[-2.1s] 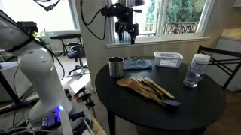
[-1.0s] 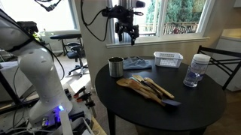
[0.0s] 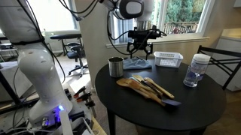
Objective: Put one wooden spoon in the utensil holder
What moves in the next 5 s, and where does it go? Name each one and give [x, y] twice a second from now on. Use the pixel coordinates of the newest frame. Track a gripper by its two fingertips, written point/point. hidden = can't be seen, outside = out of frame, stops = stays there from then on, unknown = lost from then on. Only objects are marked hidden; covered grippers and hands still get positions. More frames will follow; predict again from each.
gripper: [146, 60]/[132, 59] [152, 60]/[138, 61] [152, 60]/[138, 61] [145, 62]/[133, 63] [140, 68]/[130, 70] [136, 73]/[127, 75] [130, 74]/[123, 76] [125, 77]/[120, 79] [129, 77]/[124, 79] [129, 79]/[125, 80] [129, 81]/[126, 82]

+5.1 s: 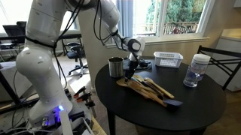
flat wooden spoon: [144, 92] [145, 88] [145, 84] [150, 75] [151, 66] [147, 56] [137, 50] [126, 47] [121, 46] [116, 47] [112, 47]
black spatula: [165, 97] [163, 103] [161, 108] stops
red spatula with wooden handle: [139, 89] [141, 89] [144, 89] stops
gripper: [129, 81]/[126, 82] [129, 81]/[128, 81] [131, 79]/[130, 79] [136, 70]/[136, 70] [139, 61]/[139, 61] [136, 48]/[135, 48] [128, 41]/[127, 41] [118, 38]/[117, 38] [106, 36]/[106, 36] [100, 37]/[99, 37] [105, 34]/[105, 34]

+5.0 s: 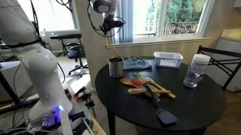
flat wooden spoon: [112, 47] [117, 44] [118, 43] [118, 43] [119, 44] [119, 46] [118, 47] [117, 50] [117, 54] [117, 57] [116, 58]
gripper: [105, 34]/[105, 34] [114, 31]/[113, 31] [114, 29]/[114, 29] [115, 27]/[114, 27] [117, 27]/[116, 28] [117, 29]/[117, 29] [115, 30]/[115, 30] [116, 34]/[115, 34] [116, 41]/[115, 41] [116, 44]/[115, 44] [117, 48]/[113, 48]

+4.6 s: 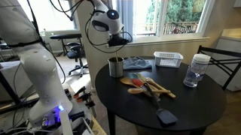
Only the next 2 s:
gripper: [115, 45]/[115, 45] [118, 48]/[112, 49] [123, 47]/[113, 48] stops

